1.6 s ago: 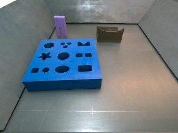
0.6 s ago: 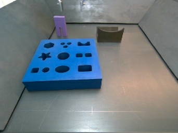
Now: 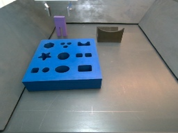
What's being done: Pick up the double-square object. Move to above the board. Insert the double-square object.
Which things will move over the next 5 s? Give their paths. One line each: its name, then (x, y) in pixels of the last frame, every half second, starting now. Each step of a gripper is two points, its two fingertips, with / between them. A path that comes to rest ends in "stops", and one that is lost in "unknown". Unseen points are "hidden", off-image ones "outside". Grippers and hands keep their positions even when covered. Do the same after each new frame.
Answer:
purple double-square peg: (60, 26) (60, 26) (60, 26) (60, 26) (59, 26) (58, 26) (58, 26) (58, 25) (59, 20) (59, 11) (59, 3)
gripper: (68, 16)/(51, 16) (64, 17)/(47, 17) (67, 18)/(51, 18) (66, 21)/(51, 20) (66, 23)/(50, 21) (62, 22)/(53, 22) (62, 22)/(55, 22) (61, 22)/(54, 21) (62, 18)/(55, 18) (62, 7)/(55, 7) outside

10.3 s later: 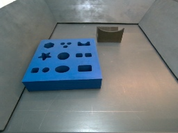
purple double-square peg: hidden hidden (83, 0) (82, 0) (84, 10) (88, 22) (92, 35) (92, 39) (89, 41) (86, 41) (85, 41)
gripper: outside outside outside outside outside (98, 23)/(85, 23) (102, 35)/(90, 35) (98, 35)/(87, 36) (94, 37)/(83, 38) (94, 38)/(82, 38) (90, 37)/(79, 37)

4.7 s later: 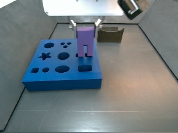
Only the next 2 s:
purple double-square peg: (85, 41) (85, 42) (84, 43) (84, 48) (85, 53)
gripper: (92, 37)/(80, 38) (90, 38)/(79, 38) (91, 41)/(80, 41) (91, 46)/(80, 46) (91, 49)/(80, 50)

